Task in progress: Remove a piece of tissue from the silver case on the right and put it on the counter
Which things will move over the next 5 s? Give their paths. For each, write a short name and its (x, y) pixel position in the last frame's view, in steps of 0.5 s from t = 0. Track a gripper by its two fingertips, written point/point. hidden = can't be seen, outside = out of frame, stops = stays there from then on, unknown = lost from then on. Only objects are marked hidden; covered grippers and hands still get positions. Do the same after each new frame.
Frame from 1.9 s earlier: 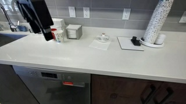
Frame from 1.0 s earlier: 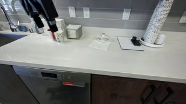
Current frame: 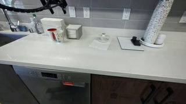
gripper: (65, 13)/(54, 14) (72, 16)/(62, 16) (73, 17)/(64, 18) (73, 17)/(64, 17) (72, 19)/(63, 20) (75, 22)/(67, 22) (76, 25)/(68, 24) (76, 27)/(70, 26) (76, 28)/(71, 27) stops

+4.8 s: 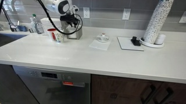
white tissue: (74, 27) (73, 27) (73, 27) (73, 27) (72, 25) (70, 27) (69, 28) (69, 31) (74, 35) (79, 39) (73, 43)
gripper: (76, 28)/(72, 27) (75, 27)/(72, 27) (75, 27)/(72, 27) (74, 27)/(73, 27) (71, 23)/(71, 23) (69, 21)/(69, 21) (64, 23)/(64, 23) (65, 26)/(65, 26) (75, 28)/(75, 28) (85, 34)/(85, 34) (71, 41)/(70, 41)

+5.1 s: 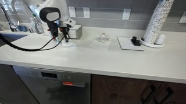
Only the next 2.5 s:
gripper: (67, 42)/(67, 42) (67, 46)/(67, 46) (71, 48)/(68, 46) (72, 44)/(64, 40) (73, 35)/(63, 34) (72, 30)/(62, 30)

